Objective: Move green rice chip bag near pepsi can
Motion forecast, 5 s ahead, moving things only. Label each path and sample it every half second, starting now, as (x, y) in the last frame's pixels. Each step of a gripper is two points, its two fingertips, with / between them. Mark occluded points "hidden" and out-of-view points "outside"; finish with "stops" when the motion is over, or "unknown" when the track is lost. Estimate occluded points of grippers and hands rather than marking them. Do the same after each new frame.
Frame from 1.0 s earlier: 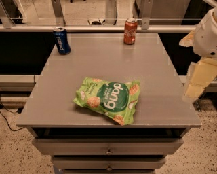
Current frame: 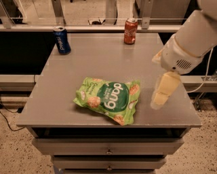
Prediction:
green rice chip bag: (108, 100) (108, 100) (108, 100) (108, 100) (108, 100) (115, 93) (121, 85) (119, 80) (113, 64) (107, 55) (99, 53)
robot gripper: (155, 107)/(153, 60) (134, 108)/(137, 66) (120, 107)/(128, 69) (114, 109)/(122, 78) (111, 107)/(117, 93) (117, 98)/(120, 94) (124, 89)/(127, 84) (122, 84)/(124, 79) (115, 68)/(117, 64) (109, 59)/(111, 55) (101, 56)/(104, 52)

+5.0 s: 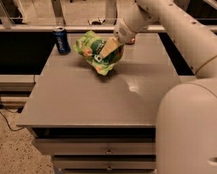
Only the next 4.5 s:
green rice chip bag: (99, 53) (91, 55) (86, 55) stops
robot gripper: (101, 56)/(104, 52) (93, 58)/(95, 54) (88, 59)/(91, 55) (88, 59)/(91, 56) (88, 59)/(90, 56) (85, 61)/(92, 51) (83, 61)/(94, 45) (86, 57)/(97, 40) (99, 52)/(108, 36) (112, 54)/(127, 28)

